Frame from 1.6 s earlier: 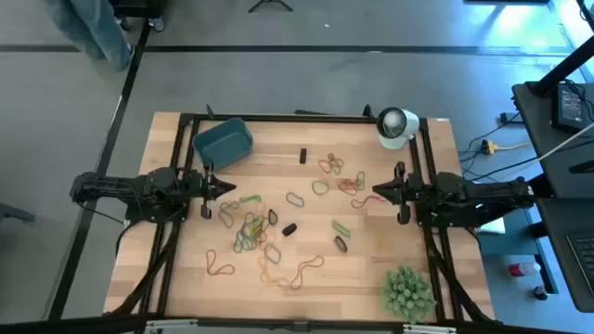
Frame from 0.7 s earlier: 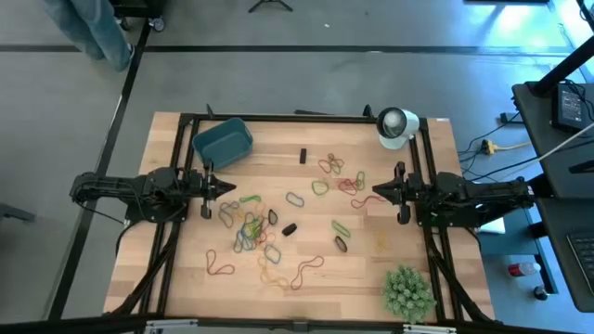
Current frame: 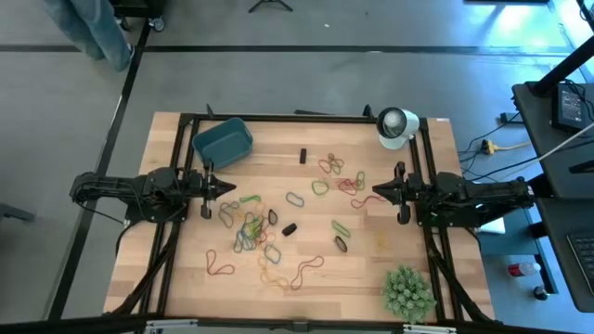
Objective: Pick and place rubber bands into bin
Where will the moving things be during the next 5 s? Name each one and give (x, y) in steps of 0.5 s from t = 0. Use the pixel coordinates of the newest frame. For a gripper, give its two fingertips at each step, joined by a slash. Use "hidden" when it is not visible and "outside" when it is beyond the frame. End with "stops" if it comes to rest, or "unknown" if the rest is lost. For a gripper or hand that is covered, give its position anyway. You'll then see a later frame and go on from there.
robot's right gripper: (372, 190)/(372, 188) (372, 190)/(372, 188) (372, 190)/(372, 188) (373, 188)/(373, 188) (362, 184)/(362, 184) (332, 170)/(332, 169) (321, 178)/(324, 174) (321, 184)/(325, 179) (321, 182)/(324, 178) (324, 185)/(328, 181) (324, 186)/(327, 182)

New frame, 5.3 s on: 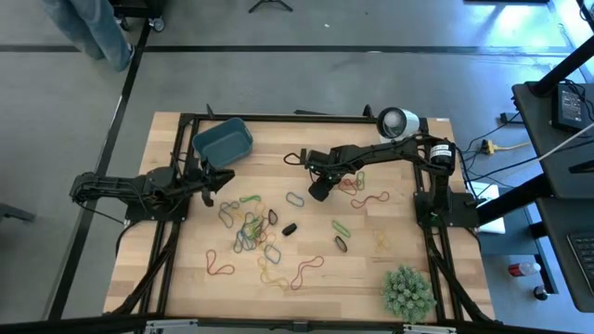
green rubber band: hidden hidden hidden hidden (272, 152) (272, 152) (260, 153) hidden hidden hidden hidden
robot's left gripper: (235, 171)/(235, 175) (226, 155)/(228, 162) (235, 142)/(239, 151) (262, 141)/(265, 149) (271, 147)/(274, 155) (272, 152)/(272, 152) (261, 145)/(261, 145) (232, 135)/(232, 135) (225, 141)/(225, 141) (225, 142)/(225, 142) (224, 143)/(228, 147)
robot's right gripper: (323, 186)/(327, 182) (330, 184)/(331, 184) (301, 149)/(301, 149) (279, 134)/(279, 134) (276, 146)/(276, 146) (277, 147)/(277, 146) (277, 148)/(281, 141) (286, 168)/(290, 162) (281, 184)/(281, 184) (293, 198)/(294, 198) (321, 200)/(321, 200)

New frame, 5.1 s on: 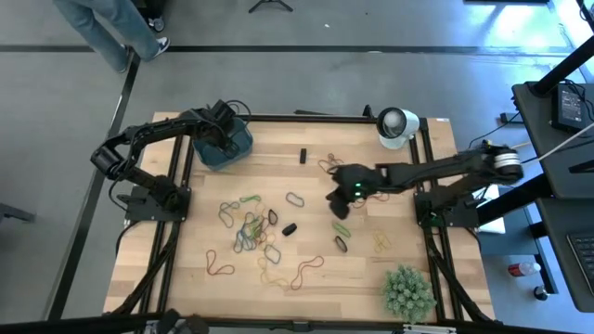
narrow green rubber band: (250, 199) (250, 199) hidden hidden hidden hidden hidden hidden (228, 148) hidden hidden
robot's left gripper: (223, 142)/(227, 146) (227, 134)/(233, 138) (258, 164)/(258, 165) (262, 191)/(263, 193) (250, 195)/(253, 200) (254, 191)/(254, 191) (232, 141)/(232, 141) (227, 147)/(229, 149) (226, 143)/(231, 148) (225, 136)/(230, 140) (241, 157)/(241, 157)
robot's right gripper: (328, 199)/(328, 199) (339, 190)/(339, 190) (340, 181)/(340, 180) (340, 177)/(340, 177) (341, 177)/(341, 177) (340, 177)/(340, 177) (339, 176)/(339, 176) (339, 172)/(340, 172) stops

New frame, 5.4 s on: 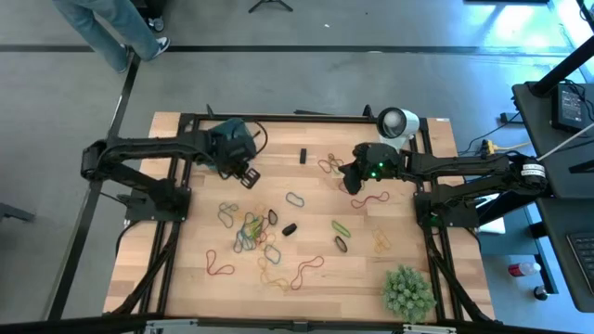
yellow rubber band: (362, 221) (362, 221) (362, 221) hidden hidden hidden hidden hidden (303, 181) (300, 180) (298, 179)
robot's left gripper: (246, 172)/(246, 172) (243, 186)/(243, 187) (239, 193)/(239, 193) (248, 195)/(248, 195) (252, 195)/(252, 195) (256, 195)/(256, 195) (273, 187)/(275, 194) (294, 179)/(295, 193) (300, 178)/(300, 192) (301, 172)/(301, 187) (302, 181)/(302, 185)
robot's right gripper: (338, 169)/(339, 169) (338, 176)/(338, 176) (352, 191)/(352, 191) (376, 233)/(378, 233) (378, 240)/(387, 237) (374, 240)/(375, 240) (355, 223)/(355, 223) (326, 195)/(326, 195) (304, 174)/(304, 174) (300, 169)/(300, 169) (297, 169)/(297, 169)

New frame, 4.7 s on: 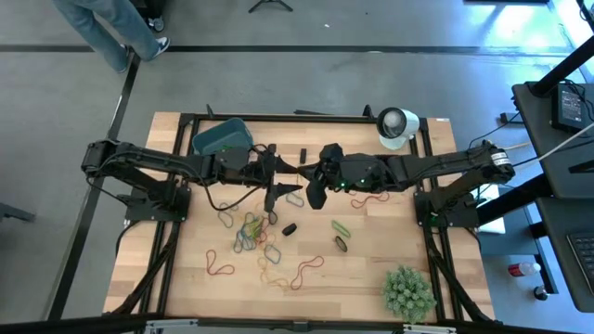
yellow rubber band: (298, 180) (298, 179) (290, 176) hidden hidden hidden hidden (226, 143) stops
robot's left gripper: (302, 174)/(302, 188) (301, 186)/(301, 186) (281, 170)/(281, 170) (242, 132)/(242, 132) (228, 133)/(228, 133) (227, 146)/(231, 149) (221, 144)/(227, 147) (239, 169)/(243, 172) (233, 195)/(238, 197) (222, 210)/(229, 212) (224, 215)/(225, 216)
robot's right gripper: (297, 171)/(297, 171) (298, 170)/(298, 170) (302, 173)/(307, 168) (300, 186)/(306, 182) (293, 193)/(298, 189) (292, 193)/(298, 189) (309, 196)/(312, 192) (336, 200)/(336, 200) (347, 188)/(347, 187) stops

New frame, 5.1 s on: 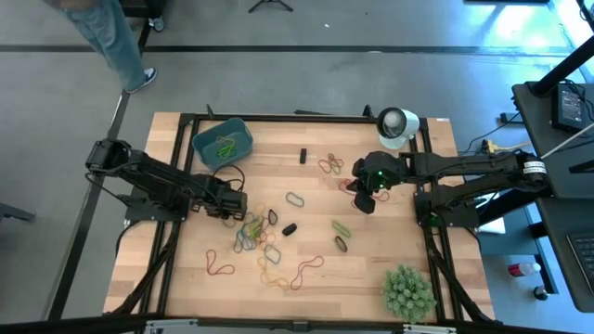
grey-blue rubber band: (227, 213) (224, 186) (221, 158) (221, 143) (222, 148) (222, 149) (222, 149) (222, 149) (222, 149) hidden hidden
robot's left gripper: (225, 216)/(225, 216) (230, 204)/(230, 204) (229, 146)/(229, 146) (231, 130)/(231, 130) (232, 145)/(233, 146) (230, 141)/(236, 145) (232, 127)/(239, 130) (254, 168)/(255, 168) (273, 194)/(273, 194) (269, 191)/(269, 191) (261, 172)/(261, 172)
robot's right gripper: (347, 190)/(347, 189) (346, 189)/(346, 188) (341, 180)/(342, 179) (343, 166)/(343, 165) (344, 160)/(345, 159) (345, 159)/(345, 159) (345, 160)/(346, 160) (353, 169)/(354, 168) (353, 184)/(354, 182) (349, 191)/(351, 187) (345, 180)/(345, 180)

